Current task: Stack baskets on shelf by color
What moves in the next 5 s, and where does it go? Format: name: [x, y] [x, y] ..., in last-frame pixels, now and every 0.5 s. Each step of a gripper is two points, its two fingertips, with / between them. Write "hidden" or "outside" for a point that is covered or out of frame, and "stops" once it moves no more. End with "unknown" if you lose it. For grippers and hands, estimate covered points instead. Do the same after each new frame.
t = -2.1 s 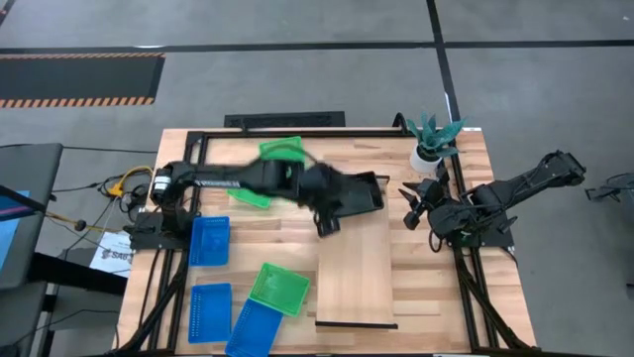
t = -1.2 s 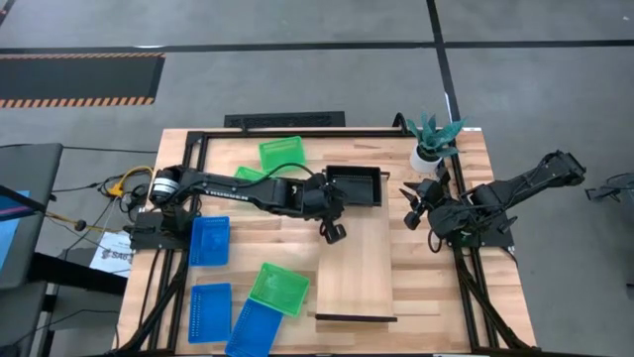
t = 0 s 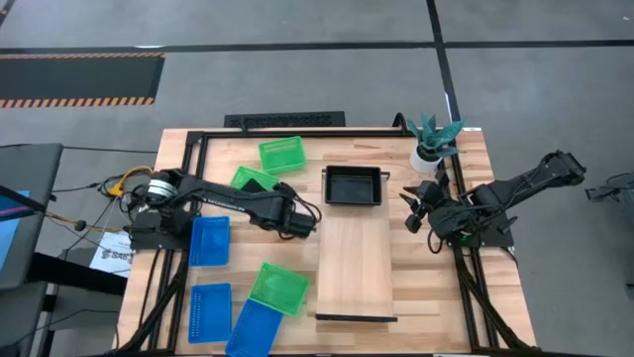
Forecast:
green basket: [254, 186] [254, 186] [254, 186] [254, 184] [268, 177] [296, 184] [311, 196] [324, 212] [335, 225] [344, 232] [356, 238]
robot's left gripper: [264, 197]/[275, 206] [265, 196]/[274, 201] [265, 193]/[273, 198] [266, 200]/[266, 200] [279, 201]/[279, 201] [295, 208]/[295, 208] [315, 210]/[315, 210] [337, 230]/[337, 230] [343, 226]/[344, 226] [349, 226]/[355, 228] [352, 233]/[359, 239]

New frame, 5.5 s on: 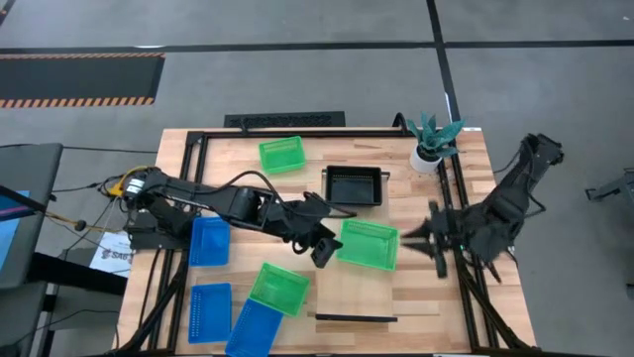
green basket: [368, 244] [362, 238] [356, 232] stops
green basket: [281, 155] [281, 155] [281, 155] [281, 155] [281, 155] [282, 154] [284, 154] [286, 154] [297, 163] [316, 178] [334, 192]
robot's left gripper: [336, 237]/[342, 246] [327, 241]/[333, 250] [322, 237]/[328, 247] [289, 185]/[297, 193] [252, 127]/[263, 132] [256, 145]/[266, 147] [260, 159]/[269, 159] [268, 157]/[268, 157] [267, 130]/[267, 130] [266, 125]/[266, 125] [306, 188]/[306, 188]
robot's right gripper: [401, 244]/[401, 237] [395, 269]/[395, 265] [383, 246]/[384, 241] [390, 255]/[390, 250] [394, 260]/[394, 255] [395, 258]/[395, 253] [395, 258]/[395, 253] [395, 258]/[395, 253] [394, 256]/[395, 251] [398, 231]/[400, 227] [401, 215]/[404, 212]

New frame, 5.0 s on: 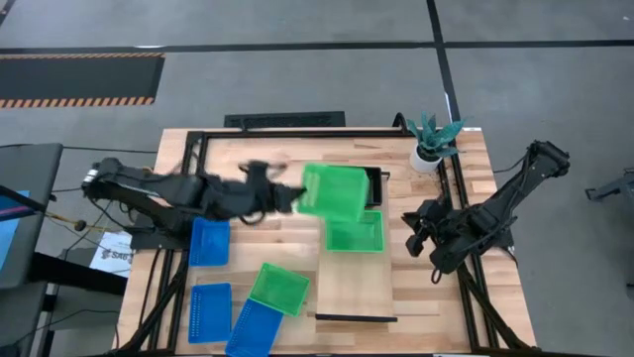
green basket: [334, 192] [346, 212] [350, 220] [351, 225] [352, 226] [353, 226] [354, 229] stops
robot's left gripper: [306, 188]/[306, 188] [324, 215]/[324, 215] [323, 227]/[323, 227] [323, 225]/[323, 225] [326, 227]/[326, 227] [326, 226]/[326, 226] [326, 226]/[326, 226] [323, 227]/[329, 227] [302, 243]/[308, 249] [267, 260]/[275, 265] [256, 274]/[270, 280]

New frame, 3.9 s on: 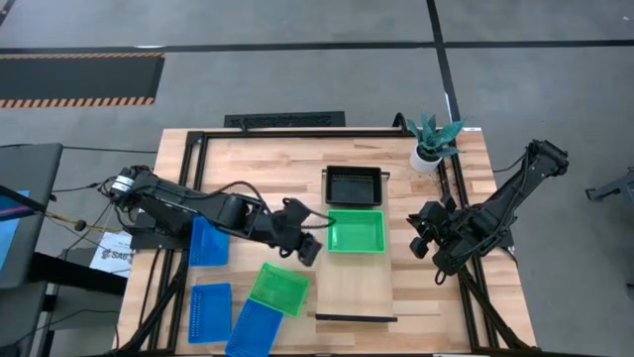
green basket: [279, 289] [279, 289] [279, 289] [273, 284] [270, 285] [270, 285] [270, 285] [271, 280] [275, 251] [274, 211] [307, 210]
robot's left gripper: [316, 241]/[322, 246] [271, 257]/[279, 262] [256, 269]/[269, 275] [253, 281]/[267, 286] [257, 271]/[272, 277] [242, 261]/[257, 270] [241, 268]/[254, 275] [253, 265]/[255, 267] [261, 240]/[261, 240] [248, 193]/[248, 193] [297, 203]/[297, 203]

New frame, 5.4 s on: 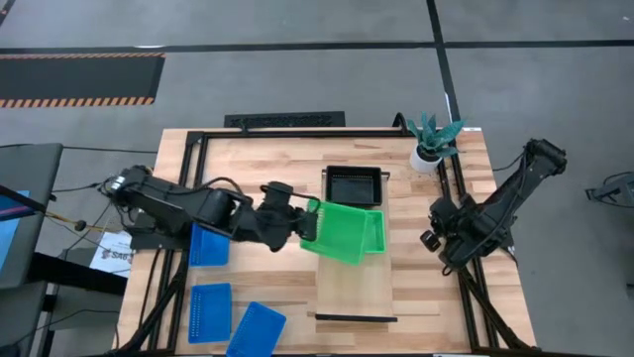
green basket: [335, 231] [343, 231] [351, 231] stops
robot's left gripper: [317, 215]/[317, 215] [334, 221]/[334, 221] [330, 220]/[330, 220] [330, 225]/[330, 225] [328, 224]/[331, 225] [324, 223]/[336, 225] [311, 221]/[323, 228] [276, 268]/[287, 280] [270, 300]/[277, 313] [268, 301]/[271, 316] [270, 303]/[269, 318]

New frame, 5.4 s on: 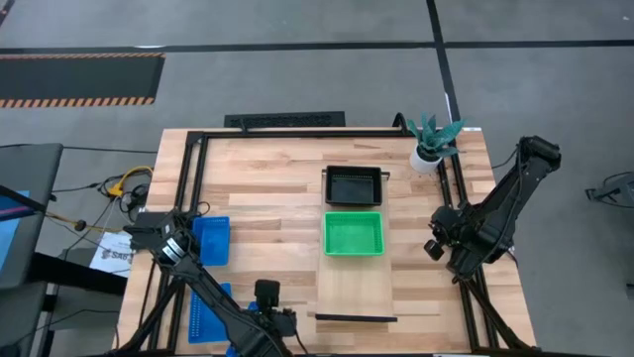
blue basket: [256, 332] [256, 332] [256, 332] [261, 331] [268, 325] [272, 305] [276, 303] [271, 292] stops
robot's left gripper: [272, 303]/[270, 318] [264, 302]/[264, 317] [264, 300]/[263, 315] [269, 299]/[268, 313] [268, 289]/[268, 290] [264, 277]/[264, 279] [264, 277]/[265, 279] [253, 270]/[254, 271] [255, 260]/[257, 262] [244, 265]/[253, 271] [245, 275]/[251, 279]

